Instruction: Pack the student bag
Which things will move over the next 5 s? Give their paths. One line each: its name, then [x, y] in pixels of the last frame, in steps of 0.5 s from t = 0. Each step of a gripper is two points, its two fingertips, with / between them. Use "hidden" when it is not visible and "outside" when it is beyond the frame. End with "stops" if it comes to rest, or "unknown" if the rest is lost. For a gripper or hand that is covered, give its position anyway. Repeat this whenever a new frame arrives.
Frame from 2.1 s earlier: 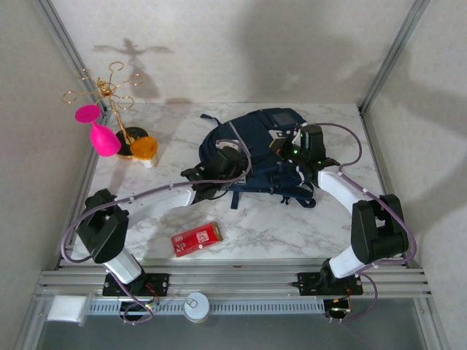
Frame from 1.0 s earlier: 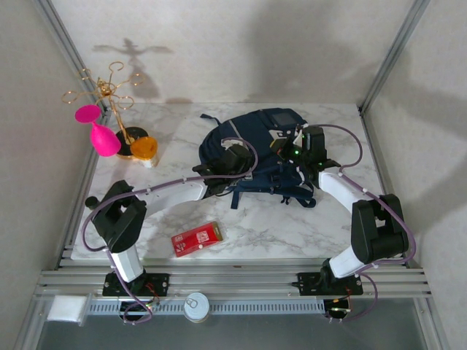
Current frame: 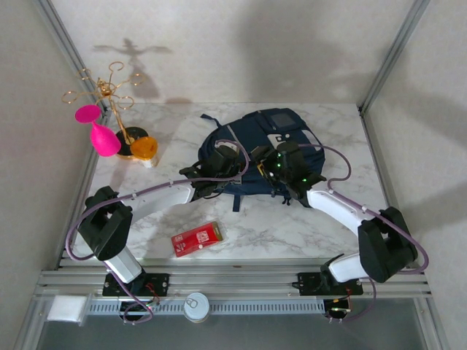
navy blue backpack: [261, 153] [259, 152] [252, 159] [248, 162] [248, 162] [248, 158] [250, 152] stops
robot's left gripper: [240, 168]/[240, 168] [236, 167]/[236, 167] [226, 180]/[226, 180] [224, 181]/[224, 181] [224, 182]/[224, 182] [226, 176]/[226, 176] [217, 166]/[217, 166] [202, 164]/[212, 164] [172, 213]/[185, 207] [168, 237]/[178, 231] [174, 238]/[179, 234]
robot's right gripper: [254, 154]/[259, 165] [252, 159]/[252, 159] [255, 163]/[256, 163] [270, 161]/[276, 168] [258, 175]/[262, 183] [270, 166]/[270, 167] [287, 150]/[287, 150] [285, 144]/[292, 149] [251, 185]/[264, 188] [220, 227]/[235, 226] [216, 231]/[232, 232]

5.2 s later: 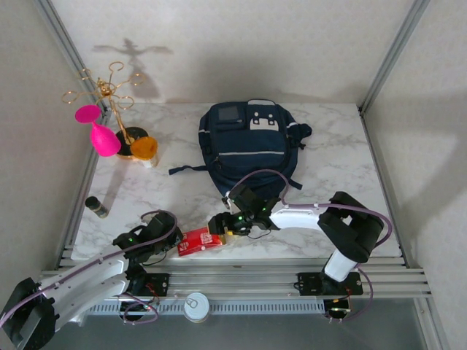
navy blue backpack: [250, 149] [250, 149] [250, 149] [250, 149] [250, 149] [250, 149] [250, 150] [250, 152] [250, 153] [249, 156] [248, 158]
flat red box: [200, 240] [200, 238] [202, 233] [230, 202] [267, 177] [294, 167] [294, 167] [280, 165] [266, 164] [260, 161] [259, 160]
robot's left gripper: [174, 237]/[179, 234] [176, 235]/[180, 233] [179, 233]/[184, 229] [190, 194]/[201, 188] [217, 157]/[232, 160] [233, 156]/[249, 168] [239, 152]/[254, 170] [243, 141]/[250, 150] [251, 142]/[251, 142] [252, 146]/[252, 146] [251, 146]/[251, 146]
robot's right gripper: [210, 232]/[225, 233] [206, 231]/[217, 232] [214, 231]/[215, 231] [238, 200]/[239, 200] [283, 175]/[284, 176] [315, 169]/[315, 170] [315, 171]/[315, 172] [315, 172]/[316, 172] [288, 167]/[289, 167] [267, 153]/[270, 156] [280, 155]/[286, 159]

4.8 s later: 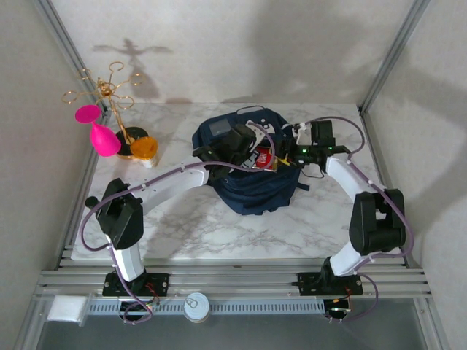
robot's left gripper: [251, 147]/[251, 147] [251, 147]/[251, 147] [250, 148]/[250, 148] [250, 147]/[250, 147] [253, 152]/[253, 153] [253, 152]/[253, 153] [255, 155]/[255, 155] [256, 156]/[256, 156] [272, 167]/[282, 167] [218, 165]/[230, 161] [227, 171]/[233, 165]
robot's right gripper: [270, 152]/[278, 157] [277, 166]/[278, 167] [276, 145]/[278, 146] [278, 162]/[278, 162] [274, 151]/[275, 151] [278, 144]/[278, 144] [271, 159]/[271, 159] [274, 154]/[275, 154] [298, 163]/[301, 164] [252, 188]/[262, 189] [237, 196]/[246, 198]

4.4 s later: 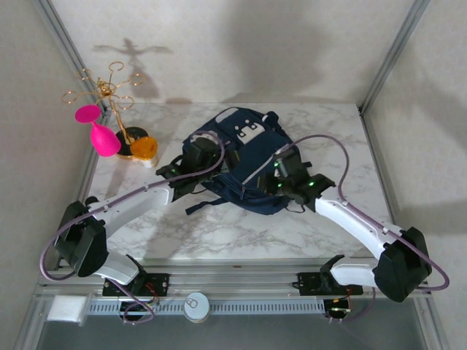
robot's left gripper: [223, 161]/[235, 157] [225, 171]/[233, 165] [230, 168]/[231, 167] [230, 167]/[230, 167] [229, 166]/[229, 166] [219, 159]/[219, 159] [222, 172]/[227, 167] [225, 175]/[227, 171] [226, 171]/[226, 171] [222, 169]/[222, 169] [197, 153]/[197, 153]
robot's right gripper: [262, 183]/[271, 184] [239, 198]/[248, 199] [237, 195]/[245, 196] [240, 194]/[244, 195] [245, 192]/[246, 192] [260, 193]/[261, 193] [252, 189]/[255, 189] [241, 189]/[248, 188] [241, 187]/[245, 187] [247, 185]/[247, 185] [261, 191]/[261, 191]

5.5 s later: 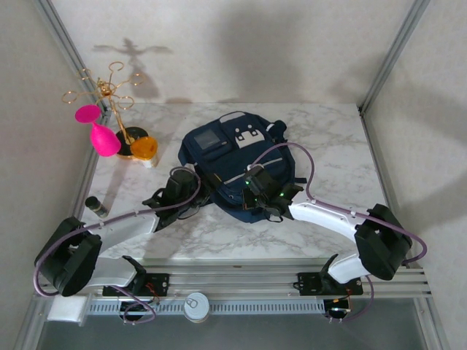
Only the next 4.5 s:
navy blue backpack: [239, 163] [239, 163] [233, 165] [229, 165] [228, 165] stops
robot's left gripper: [213, 188]/[219, 180] [229, 187]/[231, 184] [217, 178]/[217, 178] [192, 170]/[199, 164] [219, 190]/[225, 180] [226, 183]/[226, 183] [218, 176]/[218, 176] [213, 173]/[217, 169] [158, 166]/[179, 153] [119, 191]/[144, 180]
robot's right gripper: [247, 195]/[248, 195] [247, 195]/[247, 195] [260, 184]/[261, 184] [256, 183]/[257, 183] [255, 187]/[256, 187] [257, 185]/[258, 185] [264, 176]/[264, 176] [265, 169]/[272, 169] [311, 164]/[335, 174] [323, 172]/[347, 181]

